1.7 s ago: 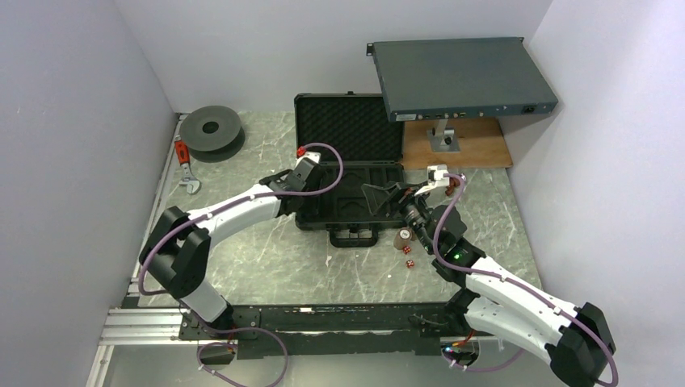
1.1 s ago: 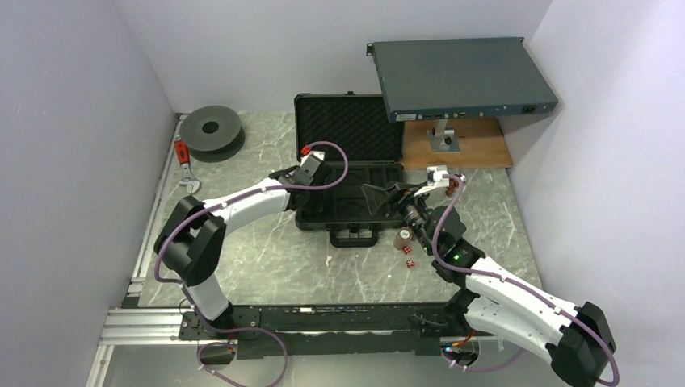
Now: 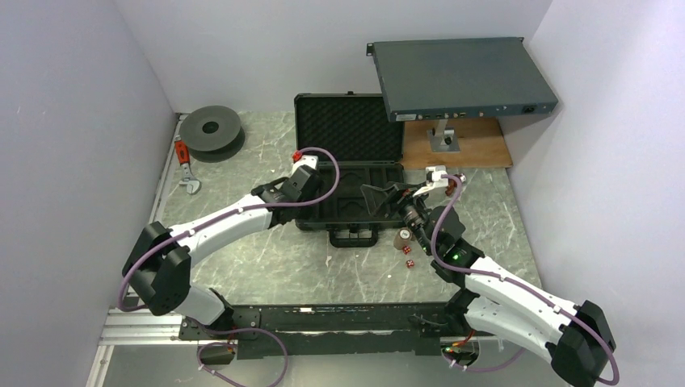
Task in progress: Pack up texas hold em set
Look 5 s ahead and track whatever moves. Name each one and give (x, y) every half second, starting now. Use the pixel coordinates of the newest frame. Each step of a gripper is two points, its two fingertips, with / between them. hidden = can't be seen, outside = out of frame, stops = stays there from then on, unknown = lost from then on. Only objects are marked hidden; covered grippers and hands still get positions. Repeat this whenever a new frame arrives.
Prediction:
robot's left gripper: (307, 209)/(307, 209) (308, 212)/(308, 212) (307, 215)/(307, 215) (307, 215)/(307, 215) (303, 210)/(304, 210) (302, 203)/(303, 204) (294, 200)/(302, 200) (260, 196)/(287, 198) (229, 202)/(263, 209) (223, 207)/(257, 213) (224, 207)/(258, 214)
robot's right gripper: (363, 185)/(388, 182) (363, 185)/(388, 182) (362, 186)/(387, 182) (362, 185)/(387, 182) (362, 185)/(387, 182) (362, 185)/(387, 181) (360, 186)/(385, 183) (352, 194)/(378, 187) (350, 192)/(377, 186) (367, 207)/(398, 203) (391, 224)/(422, 230)

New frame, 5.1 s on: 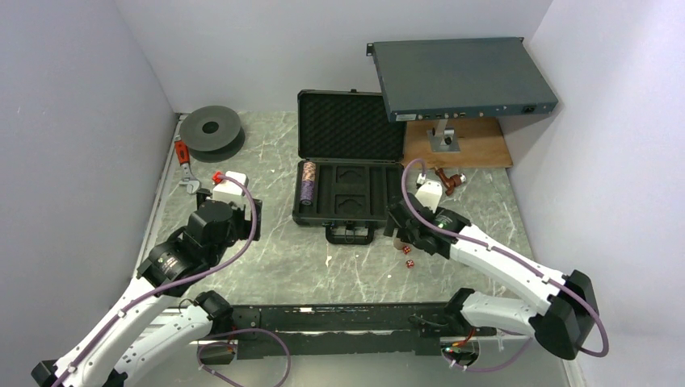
brown chip stack: (402, 239) (402, 239) (402, 239) (403, 239) (402, 235) (389, 216) (360, 192) (338, 195) (322, 202) (317, 212) (315, 218)
robot's left gripper: (224, 207)/(258, 214) (224, 207)/(257, 214) (223, 207)/(257, 214) (223, 207)/(257, 214) (222, 207)/(256, 214) (224, 207)/(257, 214) (235, 206)/(265, 218) (259, 208)/(285, 234) (282, 207)/(301, 234) (293, 204)/(310, 232) (302, 206)/(316, 235)
robot's right gripper: (393, 226)/(422, 233) (400, 228)/(422, 238) (398, 232)/(418, 240) (400, 232)/(412, 236) (401, 229)/(414, 232) (390, 211)/(404, 213) (360, 187)/(372, 186) (337, 187)/(345, 182) (324, 198)/(328, 192) (320, 208)/(324, 200) (317, 216)/(321, 208)

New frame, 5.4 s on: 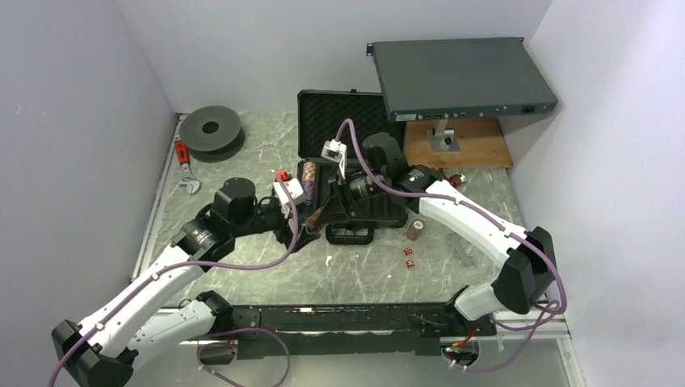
brown chip stack: (315, 220) (314, 219) (313, 217) (311, 216) hidden hidden hidden hidden hidden (323, 180) (324, 181)
robot's left gripper: (306, 206)/(320, 234) (315, 219)/(320, 230) (313, 219)/(319, 231) (308, 217)/(314, 227) (300, 212)/(309, 219) (307, 204)/(319, 208) (316, 192)/(328, 194) (315, 185)/(327, 187) (319, 179)/(330, 180) stops
robot's right gripper: (316, 222)/(318, 214) (315, 222)/(318, 214) (313, 224)/(319, 206) (314, 197)/(335, 181) (345, 158)/(378, 154) (366, 144)/(402, 146) stops

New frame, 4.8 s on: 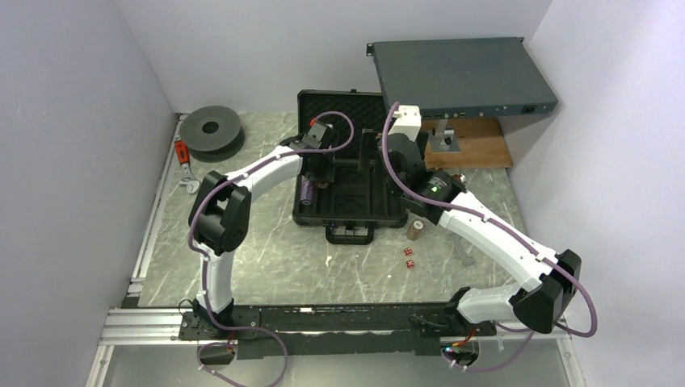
robot's left gripper: (319, 180)/(330, 180) (315, 174)/(335, 175) (292, 155)/(316, 159) (220, 181)/(251, 186) (212, 181)/(244, 185) stops
robot's right gripper: (366, 149)/(403, 150) (366, 149)/(403, 150) (360, 157)/(395, 155) (330, 180)/(357, 171) (319, 191)/(329, 188) (319, 193)/(324, 191) (324, 187)/(329, 186) (325, 182)/(330, 181) (322, 184)/(335, 180) (319, 170)/(348, 162) (348, 186)/(378, 179)

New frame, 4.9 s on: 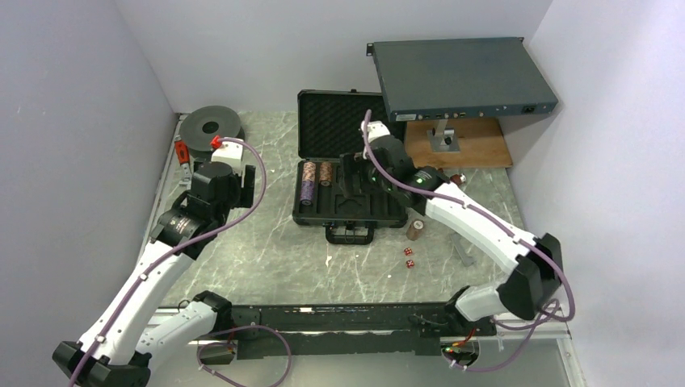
brown chip stack: (415, 230) (415, 230) (415, 230) (415, 230) (415, 230) (415, 230) (415, 230) (412, 224) (384, 211) (347, 195) (319, 195)
robot's left gripper: (215, 181)/(245, 185) (216, 180)/(247, 184) (217, 181)/(247, 185) (217, 181)/(248, 186) (217, 181)/(248, 186) (217, 181)/(248, 186) (217, 181)/(248, 186) (218, 181)/(248, 185) (224, 180)/(256, 187) (236, 179)/(269, 193) (274, 191)/(295, 217)
robot's right gripper: (342, 183)/(372, 176) (374, 204)/(407, 200) (401, 208)/(435, 211) (408, 218)/(437, 225) (409, 224)/(434, 230) (412, 224)/(429, 229) (412, 224)/(425, 227) (411, 218)/(424, 220) (380, 200)/(393, 198) (343, 178)/(355, 175) (320, 192)/(328, 185)

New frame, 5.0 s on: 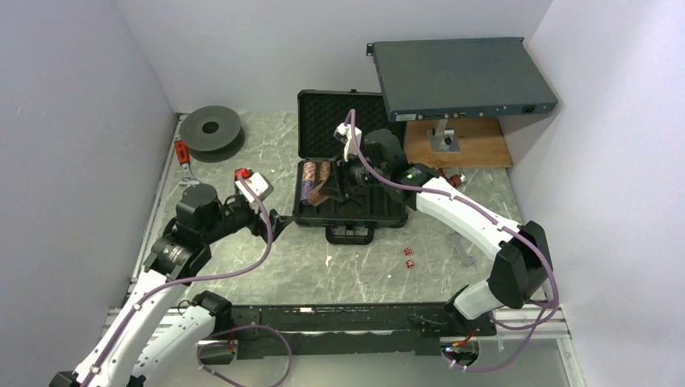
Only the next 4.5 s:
brown chip stack: (319, 195) (313, 204) (309, 215) (307, 220) (306, 222) (307, 222) (307, 222) (307, 221) stops
robot's left gripper: (272, 190)/(294, 216) (285, 196)/(301, 225) (291, 201)/(303, 231) (295, 206)/(305, 236) (301, 211)/(308, 235) (308, 220)/(312, 237) (308, 219)/(312, 239) (308, 219)/(312, 239) (309, 224)/(311, 235) (306, 222)/(309, 232)
robot's right gripper: (320, 191)/(328, 185) (314, 201)/(321, 194) (313, 212)/(318, 203) (310, 219)/(314, 210) (309, 224)/(312, 214) (310, 223)/(313, 213) (309, 224)/(312, 214) (309, 225)/(312, 215) (309, 224)/(312, 213) (308, 209)/(325, 186)

